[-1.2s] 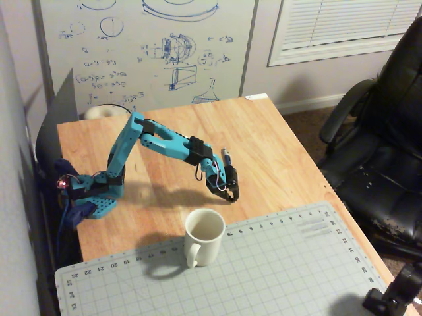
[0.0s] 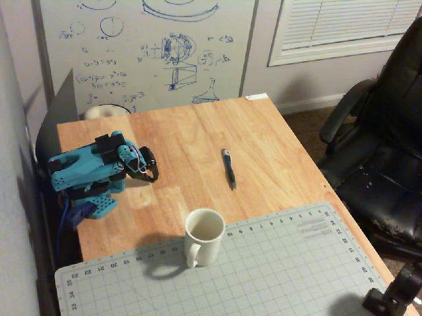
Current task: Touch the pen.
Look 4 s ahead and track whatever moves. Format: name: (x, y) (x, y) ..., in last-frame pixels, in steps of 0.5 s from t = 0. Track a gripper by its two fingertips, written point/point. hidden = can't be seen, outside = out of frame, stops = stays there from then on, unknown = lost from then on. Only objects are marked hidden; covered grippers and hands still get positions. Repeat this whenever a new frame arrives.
black robot gripper: (152, 182)/(156, 180) (161, 169)/(164, 167) (190, 166)/(194, 164) (224, 166)/(228, 164) (235, 168)/(238, 167) (234, 171)/(237, 170) stops

